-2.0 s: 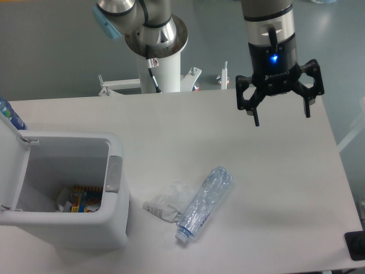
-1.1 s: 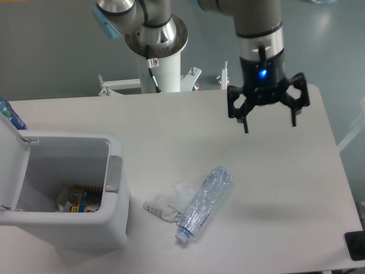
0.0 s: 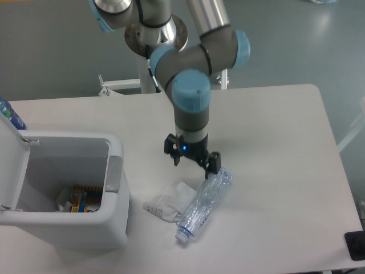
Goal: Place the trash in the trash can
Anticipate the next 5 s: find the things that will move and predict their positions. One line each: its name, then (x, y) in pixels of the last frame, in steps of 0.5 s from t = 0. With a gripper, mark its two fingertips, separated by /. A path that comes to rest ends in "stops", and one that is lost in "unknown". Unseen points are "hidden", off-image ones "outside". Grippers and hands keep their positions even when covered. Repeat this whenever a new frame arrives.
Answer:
crumpled white plastic wrapper: (171, 202) (171, 202) (171, 202) (168, 204) (163, 196) (188, 195) (212, 195) (175, 182) (82, 175) (59, 181) (88, 197)
gripper: (205, 176)/(177, 164) (198, 189)/(171, 175) (190, 193)/(171, 183) (177, 189)/(177, 189) (178, 184)/(178, 184) (204, 172)/(204, 172) (233, 167)/(233, 167) (195, 142)/(195, 142) (73, 142)/(73, 142) (65, 152)/(57, 150) (88, 151)/(40, 138)

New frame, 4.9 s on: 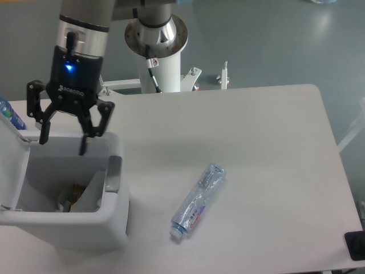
clear plastic bottle: (198, 200) (198, 200) (198, 200) (198, 200) (198, 200) (198, 200) (198, 200) (198, 200) (197, 199) (200, 201) (211, 208)
gripper: (86, 151)/(39, 137) (168, 161)/(120, 156) (219, 201)/(177, 201) (215, 226)/(180, 219) (198, 237)/(167, 225) (193, 239)/(163, 227) (191, 241)/(165, 230) (187, 240)/(169, 232) (184, 238)/(177, 235) (185, 241)/(181, 239) (214, 258)/(208, 257)

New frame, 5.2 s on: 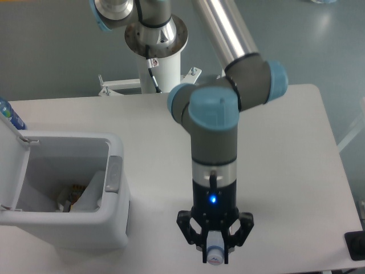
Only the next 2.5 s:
clear plastic bottle: (214, 211) (196, 192) (142, 167) (72, 171) (51, 183) (63, 202)
gripper: (220, 262)/(214, 262) (212, 239)/(204, 240) (147, 199)/(137, 199) (38, 207)/(27, 206) (20, 218)/(6, 216) (60, 212)/(5, 203)

